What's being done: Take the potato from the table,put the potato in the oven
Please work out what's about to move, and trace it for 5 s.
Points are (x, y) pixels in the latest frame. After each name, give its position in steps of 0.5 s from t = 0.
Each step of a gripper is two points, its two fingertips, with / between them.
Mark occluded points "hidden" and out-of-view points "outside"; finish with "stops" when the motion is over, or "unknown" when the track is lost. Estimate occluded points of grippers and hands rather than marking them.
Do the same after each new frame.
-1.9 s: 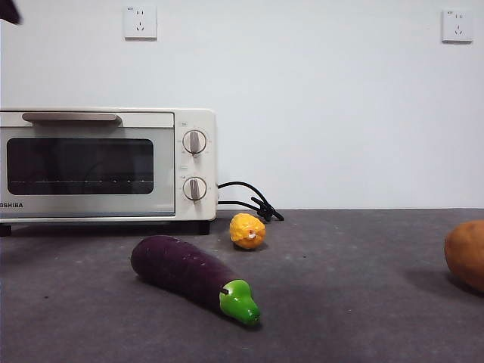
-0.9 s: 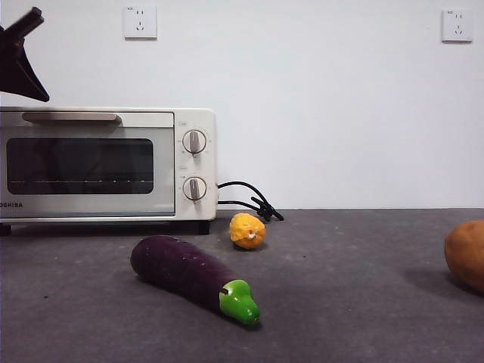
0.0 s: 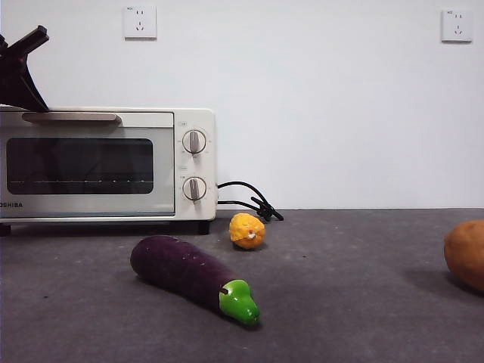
toaster oven door: (85, 164) (85, 164) (84, 165) (83, 166) (81, 168) (78, 178) (72, 203) (70, 222) stops
left gripper: (45, 113)/(49, 110) (42, 114)/(46, 112) (39, 117)/(43, 114) (36, 122)/(40, 119) (32, 128)/(36, 126) (16, 154)/(20, 152) (0, 181)/(5, 180) outside (52, 121)/(57, 118) outside outside

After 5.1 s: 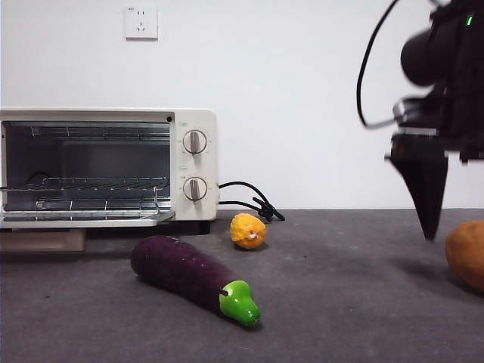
brown potato: (476, 256) (481, 243) (276, 63) (109, 28) (92, 124) (105, 126) (117, 146) (122, 147) (116, 153) (106, 165) (100, 166)
right gripper: (430, 240)/(482, 244) (467, 254)/(482, 245) (253, 57)/(284, 83) (81, 21)/(127, 53) (64, 123)/(116, 139) (81, 131)/(127, 140) (95, 152)/(139, 157) (100, 153)/(143, 157) (95, 157)/(138, 160) (72, 147)/(135, 158) (74, 148)/(140, 157)

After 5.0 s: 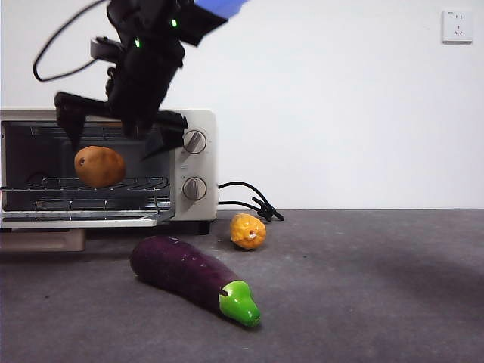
right gripper: (75, 151)/(141, 160) (64, 85)/(131, 99) (106, 17)/(146, 30) outside outside outside outside outside outside outside outside

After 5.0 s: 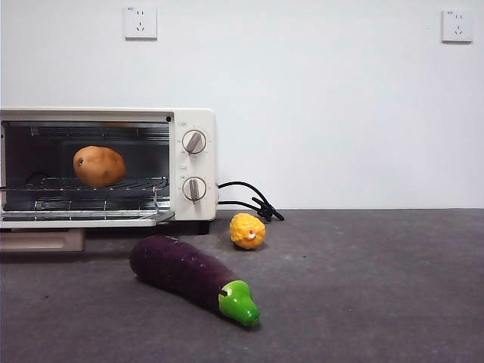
brown potato: (100, 166) (100, 166) (101, 163) (105, 156) (110, 156) (115, 160) stops
toaster oven door: (70, 223) (70, 221) (70, 211) (74, 187) (79, 171) (83, 166) stops

